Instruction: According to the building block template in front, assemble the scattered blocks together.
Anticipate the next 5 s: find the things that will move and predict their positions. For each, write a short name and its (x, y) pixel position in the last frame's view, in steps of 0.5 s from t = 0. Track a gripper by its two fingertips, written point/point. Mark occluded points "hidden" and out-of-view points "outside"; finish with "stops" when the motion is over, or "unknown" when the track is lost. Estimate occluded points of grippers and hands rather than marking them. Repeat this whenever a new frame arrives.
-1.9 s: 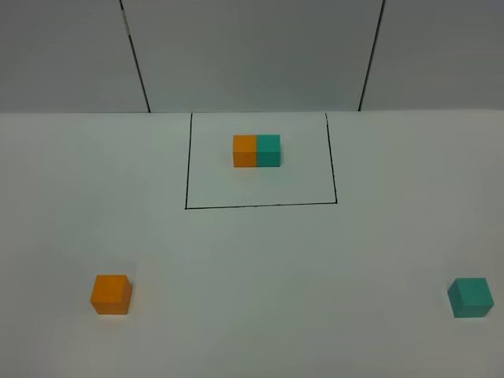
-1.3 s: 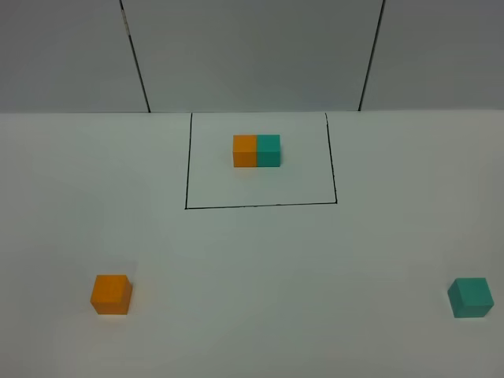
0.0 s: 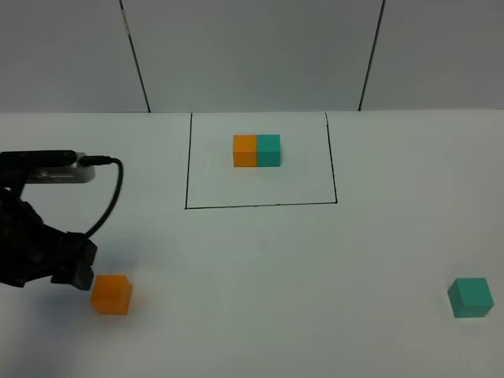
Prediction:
orange block: (112, 295) (112, 295) (112, 295) (112, 295) (114, 289) (122, 275) (208, 213) (239, 231) (239, 238) hidden (239, 241)
left gripper: (85, 288)/(17, 285) (115, 290)/(52, 288) (126, 295)/(66, 292) (137, 300)/(79, 296) (140, 296)/(92, 290) (137, 280)/(107, 271) (220, 232)/(200, 210) (239, 251)/(239, 223) (237, 258)/(239, 230) (240, 266)/(239, 223) (253, 211)/(239, 182)

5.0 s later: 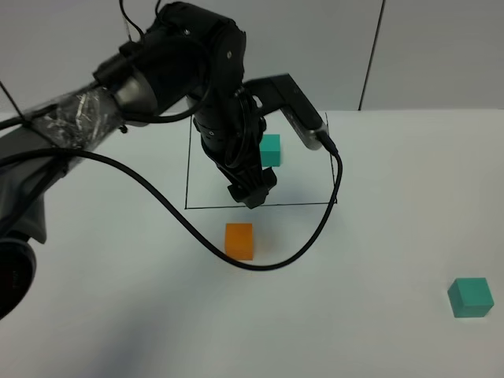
left gripper: (254, 206)/(239, 179) (195, 162)/(177, 147) (56, 169)/(30, 169) outside outside outside outside outside outside outside outside
right gripper: outside outside outside outside outside outside outside (462, 306)/(502, 303) (449, 302)/(499, 290) (436, 303)/(493, 286) (433, 305)/(491, 292)

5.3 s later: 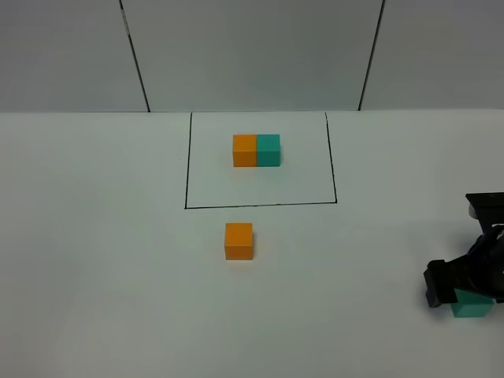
teal block: (471, 298) (458, 293) (400, 264) (370, 259) (334, 244) (303, 234) (287, 239) (281, 240) (271, 241) stops
right gripper: (432, 306)/(491, 294) (441, 302)/(474, 289) (406, 302)/(409, 266) (387, 293)/(378, 255) (354, 272)/(341, 238) (319, 260)/(308, 227) (302, 261)/(293, 231) (293, 261)/(286, 232) (283, 265)/(277, 234) (278, 266)/(273, 234) (279, 266)/(273, 234)

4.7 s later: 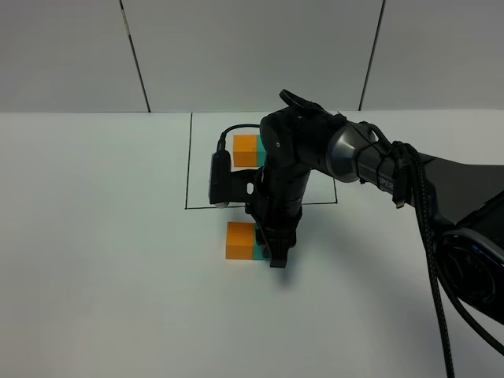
right gripper: (277, 266)/(272, 234) (280, 266)/(274, 234) (282, 266)/(275, 234) (279, 268)/(277, 228) (277, 244)/(274, 211) (326, 194)/(318, 166) outside outside outside outside outside

